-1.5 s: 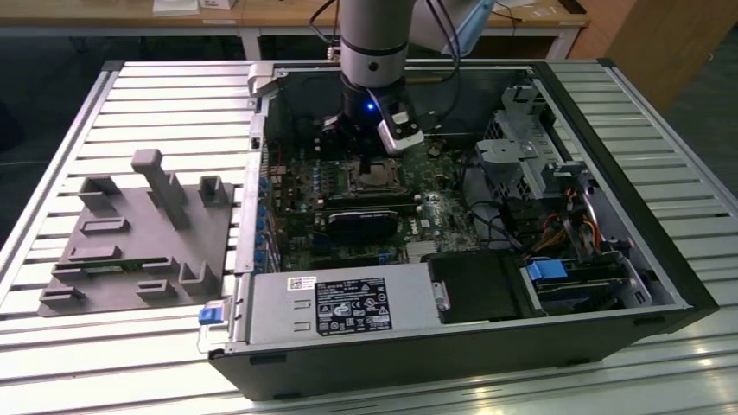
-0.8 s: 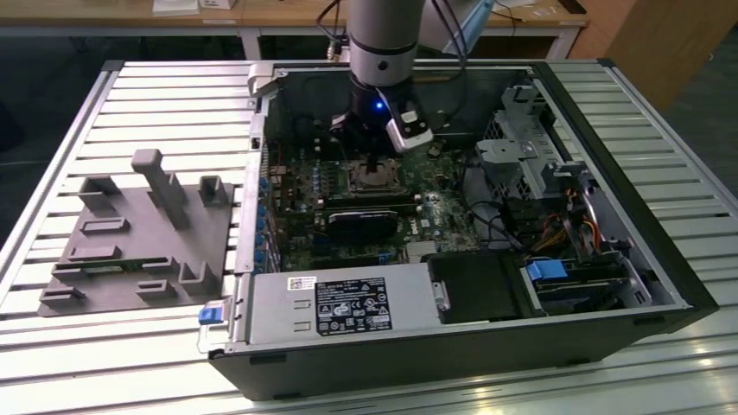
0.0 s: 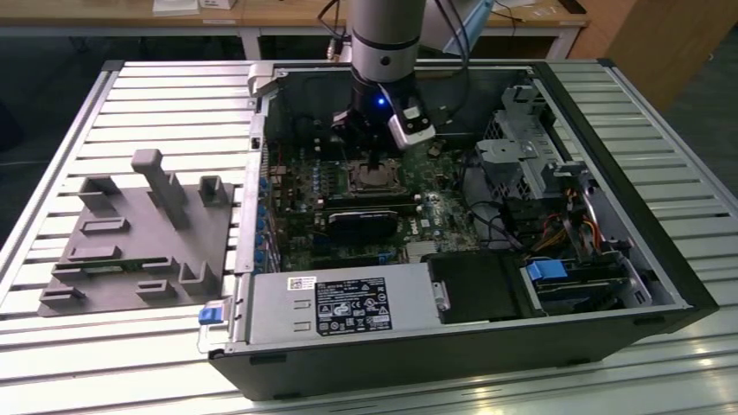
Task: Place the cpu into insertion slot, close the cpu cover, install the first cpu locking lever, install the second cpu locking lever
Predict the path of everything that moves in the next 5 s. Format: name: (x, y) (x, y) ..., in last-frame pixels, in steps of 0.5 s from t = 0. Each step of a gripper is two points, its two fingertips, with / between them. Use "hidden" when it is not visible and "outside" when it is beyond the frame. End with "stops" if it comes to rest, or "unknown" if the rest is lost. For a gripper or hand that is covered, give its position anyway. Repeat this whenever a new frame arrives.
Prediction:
gripper: (374, 170)/(374, 170) (374, 166)/(374, 166) (375, 164)/(375, 164) (376, 163)/(375, 163) (376, 162)/(376, 162) (376, 162)/(376, 162) (376, 162)/(376, 162) (372, 162)/(372, 162) (367, 162)/(367, 162) (361, 162)/(361, 162) (356, 163)/(356, 163)

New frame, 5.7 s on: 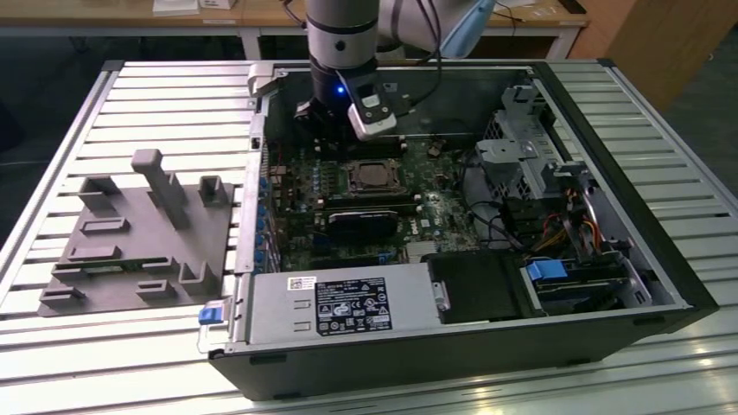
metal CPU locking lever: (344, 149) (344, 149) (344, 149) (344, 149) (344, 149) (344, 149) (344, 149) (345, 149) (348, 148) (354, 147) (362, 150)
gripper: (345, 163)/(345, 163) (337, 161)/(337, 161) (335, 156)/(335, 156) (332, 151)/(332, 151) (331, 147)/(331, 147) (330, 143)/(330, 143) (330, 142)/(330, 142) (335, 142)/(335, 142) (342, 142)/(342, 142) (349, 142)/(349, 142) (354, 142)/(354, 142)

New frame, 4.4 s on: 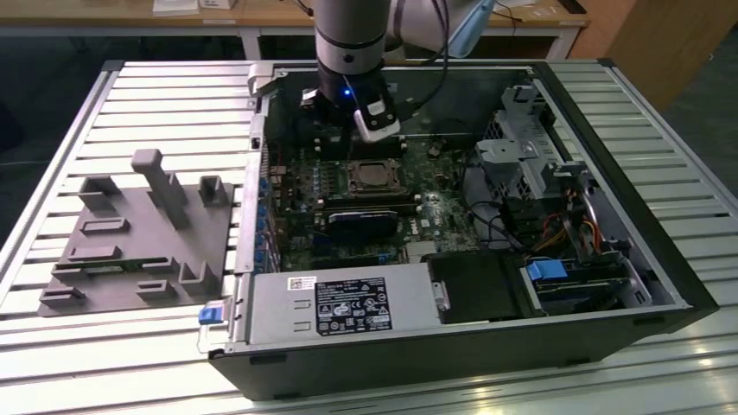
metal CPU locking lever: (352, 146) (361, 150) (368, 152) stops
gripper: (348, 142)/(348, 142) (354, 142)/(353, 142) (354, 142)/(354, 142) (356, 142)/(356, 142) (363, 142)/(363, 142) (369, 142)/(369, 142) (376, 142)/(376, 142) (378, 145)/(378, 145) (377, 147)/(377, 147) stops

